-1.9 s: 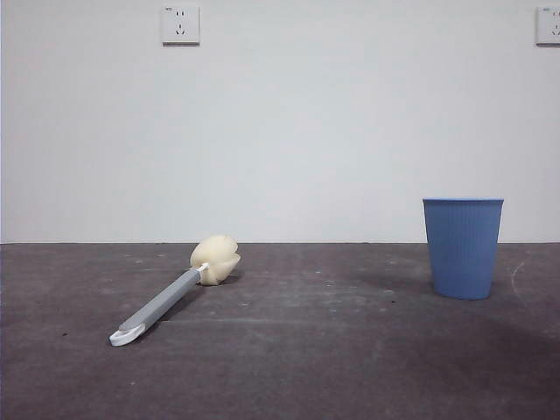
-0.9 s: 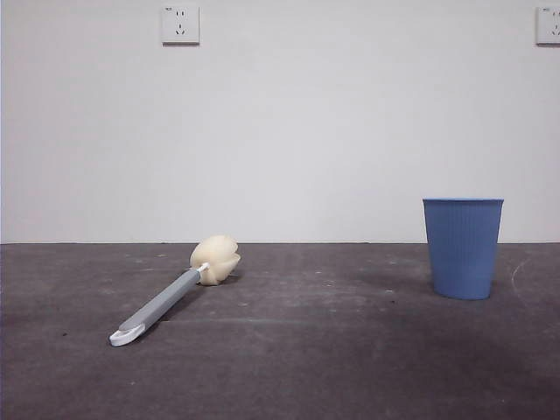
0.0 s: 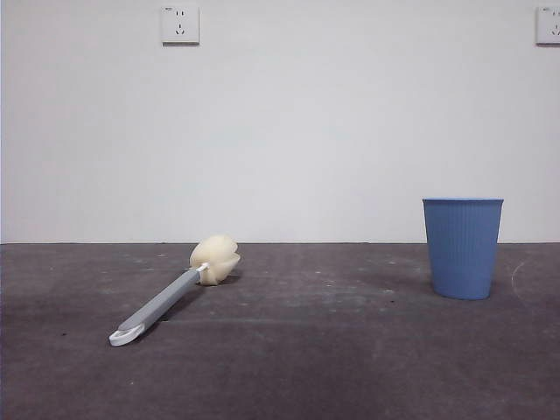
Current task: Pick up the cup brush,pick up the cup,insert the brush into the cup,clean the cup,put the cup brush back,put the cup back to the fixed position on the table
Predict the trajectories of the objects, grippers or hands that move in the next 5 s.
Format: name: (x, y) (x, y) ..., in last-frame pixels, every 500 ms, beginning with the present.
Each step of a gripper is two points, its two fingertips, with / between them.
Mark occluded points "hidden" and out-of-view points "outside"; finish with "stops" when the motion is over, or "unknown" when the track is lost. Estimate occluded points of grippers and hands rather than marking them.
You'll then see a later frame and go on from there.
cup brush with grey handle and sponge head: (184, 284) (184, 284) (184, 284) (184, 284) (184, 284) (184, 284) (194, 285) (201, 271) (201, 183) (185, 80) (181, 61)
left gripper: outside outside outside outside (71, 150)/(143, 130) (103, 288)/(183, 293) (124, 309)/(168, 315) (138, 305)/(160, 311) (134, 213)/(156, 217) (104, 113)/(127, 115) (95, 95)/(118, 99)
right gripper: outside outside outside outside outside outside outside outside (501, 25)/(558, 44) (484, 137)/(558, 159) (450, 225)/(529, 242)

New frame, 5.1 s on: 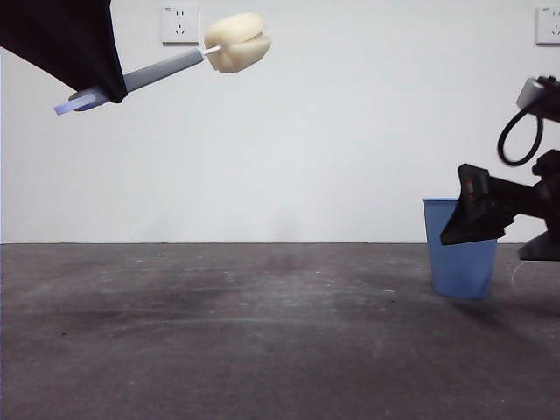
cup brush with grey handle and sponge head: (181, 61) (179, 65) (177, 69) (177, 73) (172, 96) (186, 114) (222, 171) (236, 190) (273, 224) (211, 221) (242, 214)
blue ribbed cup: (462, 247) (462, 247) (462, 235) (463, 205) (485, 158) (510, 162) (458, 165) (405, 198) (363, 207) (361, 208) (355, 209)
left gripper: (95, 95)/(118, 99) (92, 98)/(115, 102) (87, 100)/(110, 105) (81, 105)/(103, 109) (52, 124)/(65, 128) (29, 137)/(37, 142) (50, 187)/(54, 193) (60, 203)/(64, 210) (120, 252)/(125, 261) (33, 239)/(35, 247) (76, 229)/(79, 237)
right gripper: (443, 240)/(521, 255) (426, 249)/(501, 259) (420, 247)/(493, 254) (427, 221)/(496, 224) (463, 188)/(522, 177) (527, 202)/(537, 181) (485, 208)/(476, 170) (442, 235)/(413, 189) (407, 244)/(371, 195) (404, 245)/(369, 196) (399, 248)/(364, 196)

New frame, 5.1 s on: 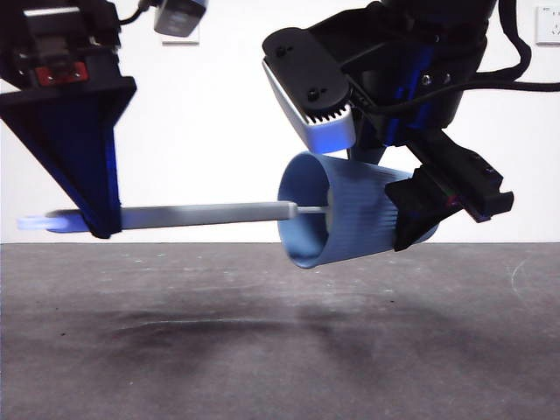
cup brush with grey handle and sponge head: (260, 212) (209, 216) (108, 163) (167, 155) (202, 262) (198, 280) stops
blue ribbed cup: (353, 209) (352, 200) (378, 162) (395, 30) (419, 0) (421, 0) (411, 5) (369, 82) (351, 196) (362, 238) (365, 250)
left gripper: (101, 228)/(105, 235) (24, 241)/(26, 249) (4, 173)/(5, 179) (88, 187)/(109, 192) (148, 297)/(173, 302) (146, 315)/(175, 320) (143, 300)/(203, 297) (118, 181)/(198, 157) (86, 66)/(162, 26) (73, 55)/(146, 14) (70, 52)/(143, 12)
right gripper: (398, 249)/(362, 196) (394, 240)/(360, 187) (397, 208)/(398, 163) (363, 80)/(433, 54) outside outside outside (330, 93)/(407, 100) (322, 220)/(386, 215) (333, 259)/(396, 256) (334, 295)/(401, 289)

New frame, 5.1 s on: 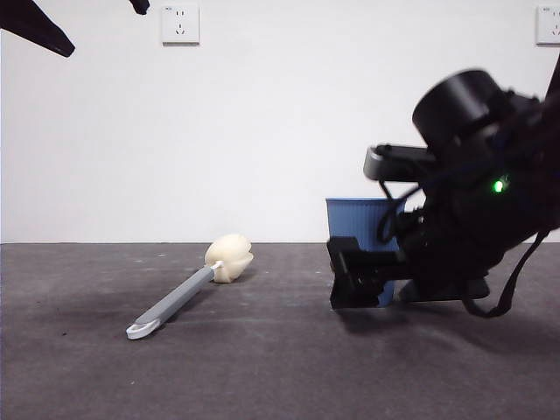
left gripper: (70, 52)/(143, 12) (62, 59)/(133, 21) (63, 61)/(110, 38) (84, 51)/(89, 49) (84, 51)/(89, 49) outside outside outside outside outside outside
right gripper: (333, 303)/(402, 296) (396, 213)/(475, 216) (517, 5)/(558, 18) outside outside outside outside outside outside outside outside

